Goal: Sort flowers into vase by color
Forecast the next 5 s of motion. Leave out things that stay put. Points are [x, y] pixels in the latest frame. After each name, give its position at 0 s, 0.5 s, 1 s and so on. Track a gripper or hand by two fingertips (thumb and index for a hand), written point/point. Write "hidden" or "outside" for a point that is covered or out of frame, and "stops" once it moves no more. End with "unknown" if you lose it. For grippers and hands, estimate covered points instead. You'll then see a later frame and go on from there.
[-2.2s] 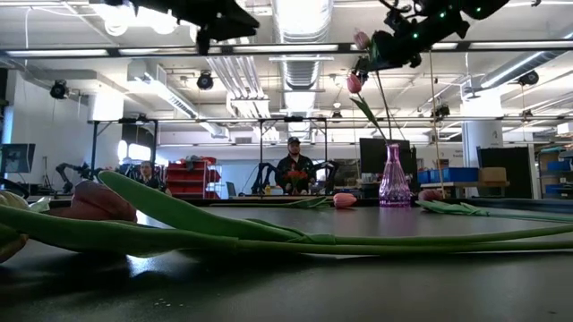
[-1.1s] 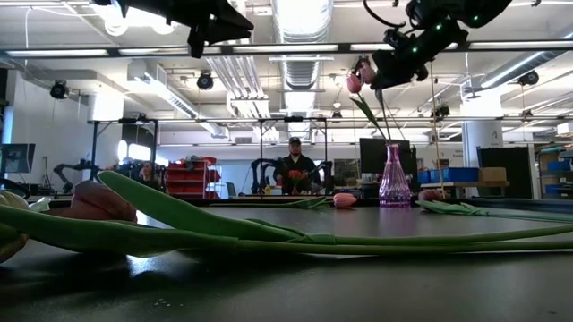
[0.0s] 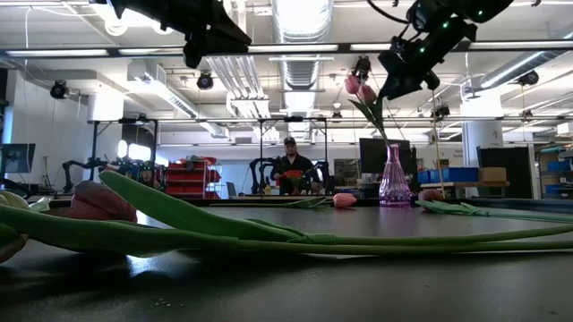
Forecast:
dark red tulip: [260, 222] [260, 222] [260, 222] [260, 222] [260, 222] [260, 222] [258, 222] [260, 208] [278, 141] [295, 74] [311, 30]
robot's left gripper: [249, 50]/[251, 45] [249, 49]/[251, 43] [233, 50]/[233, 43] [202, 49]/[201, 47] [159, 93]/[134, 67] [132, 147]/[105, 133] [142, 165]/[115, 155] [146, 220]/[124, 220] [119, 224]/[118, 224] [199, 53]/[199, 52] [236, 28]/[236, 28]
robot's right gripper: [381, 96]/[387, 98] [395, 71]/[405, 75] [438, 31]/[439, 31] [460, 18]/[461, 19] [476, 5]/[477, 8] outside/[482, 1] outside/[483, 1] outside/[483, 2] outside/[483, 2] outside/[483, 1] outside

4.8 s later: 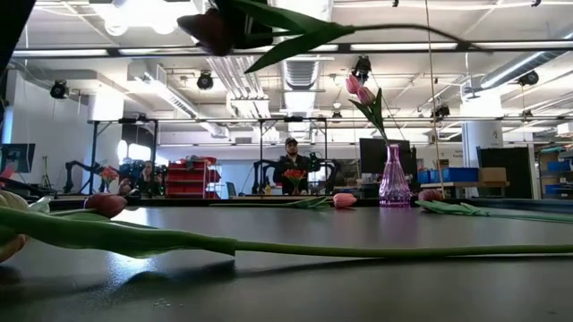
dark red tulip: [306, 34] [317, 24] [328, 15] [339, 5] [401, 7] [362, 12] [359, 8] [358, 8] [361, 11] [381, 12] [412, 12]
robot's left gripper: [233, 38]/[233, 38] [243, 16]/[243, 16] outside outside outside [360, 2]/[360, 2] [350, 2]/[350, 1] outside outside [339, 12]/outside outside
robot's right gripper: outside outside outside outside outside outside outside [381, 2]/outside [364, 18]/[360, 14] outside outside

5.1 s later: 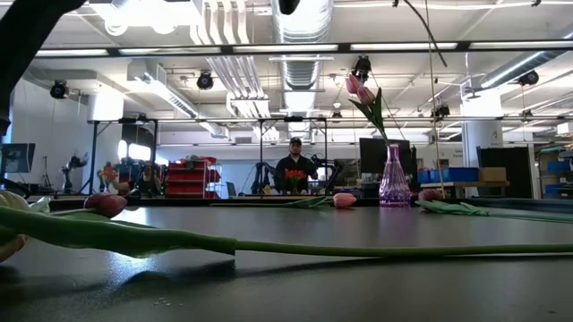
dark red tulip: [414, 13] [445, 11] [464, 14] hidden hidden hidden hidden hidden hidden hidden hidden
robot's left gripper: outside outside [361, 20]/[363, 3] [323, 30]/[326, 21] [299, 19]/[300, 16] [294, 13]/[295, 11] [289, 12]/[290, 10] [289, 13]/[290, 11] [289, 13]/[290, 11] [290, 13]/[291, 11] [283, 41]/[284, 39]

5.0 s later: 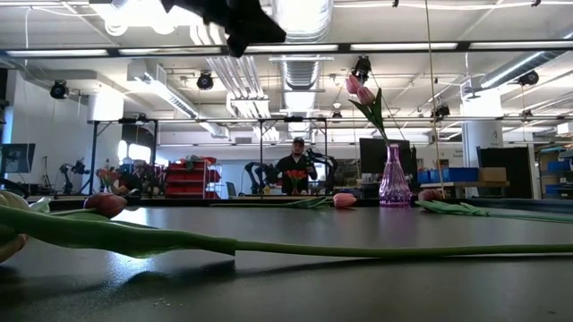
pink tulip: [300, 203] [300, 203] [300, 203] [300, 203] [301, 203] [304, 203] [307, 202] [308, 202] [309, 202] [309, 200] [307, 190]
white tulip: [233, 241] [233, 241] [233, 241] [232, 241] [230, 242] [228, 243] [226, 244] [226, 244] [226, 244] [224, 244] [217, 244]
human hand: outside outside [27, 43]/[43, 32] [13, 139]/[29, 127] [3, 211]/[18, 199] outside outside outside outside [120, 213]/[150, 221] [119, 153]/[148, 163]
robot's left gripper: [283, 41]/[284, 39] [260, 105]/[260, 105] [271, 162]/[270, 161] [275, 183]/[274, 181] [266, 202]/[264, 201] [265, 199]/[265, 199] [288, 150]/[288, 150] [282, 151]/[282, 150] [290, 186]/[288, 185] [290, 204]/[289, 204] [289, 202]/[289, 202]

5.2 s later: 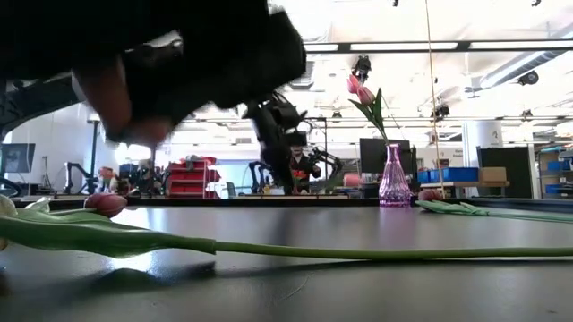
pink tulip: [306, 186] [301, 135] [298, 110] [295, 73] [292, 35] [291, 11] [293, 9] hidden hidden [390, 38] [386, 65]
robot's left gripper: [291, 187]/[291, 187] [288, 130]/[288, 130] [289, 114]/[289, 114] [290, 95]/[290, 95] [292, 28]/[292, 28] [301, 5]/[301, 5] [302, 3]/[302, 3] [302, 18]/[301, 9] [299, 27]/[300, 14] stops
robot's right gripper: outside outside outside [351, 3]/[351, 3] outside/[312, 2] outside/[305, 5] outside outside [369, 0]/[369, 1] [380, 44]/[380, 44] [375, 66]/[375, 66]

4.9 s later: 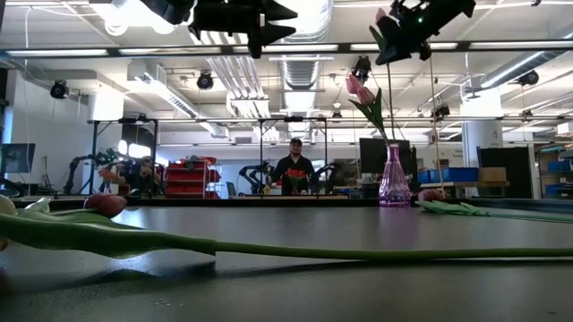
pink tulip: [386, 62] [387, 77] [388, 92] [384, 117] [383, 123] stops
dusky pink tulip: [479, 209] [479, 209] [479, 209] [479, 209] [479, 209] [479, 209] [479, 209] [479, 209] [479, 209] [471, 199] [460, 186]
robot's left gripper: [296, 29]/[298, 16] [295, 31]/[297, 19] [295, 32]/[297, 20] [295, 34]/[297, 22] [264, 48]/[266, 43] [243, 74]/[243, 74] [225, 99]/[225, 99] [218, 89]/[218, 89] stops
robot's right gripper: [376, 63]/[376, 63] [379, 80]/[379, 80] [381, 92]/[383, 92] [380, 83]/[387, 85] [401, 60]/[407, 63] [447, 61]/[447, 62] [479, 90]/[480, 91] [458, 135]/[468, 141] [456, 179]/[471, 182] [453, 204]/[466, 205] [447, 196]/[448, 196]

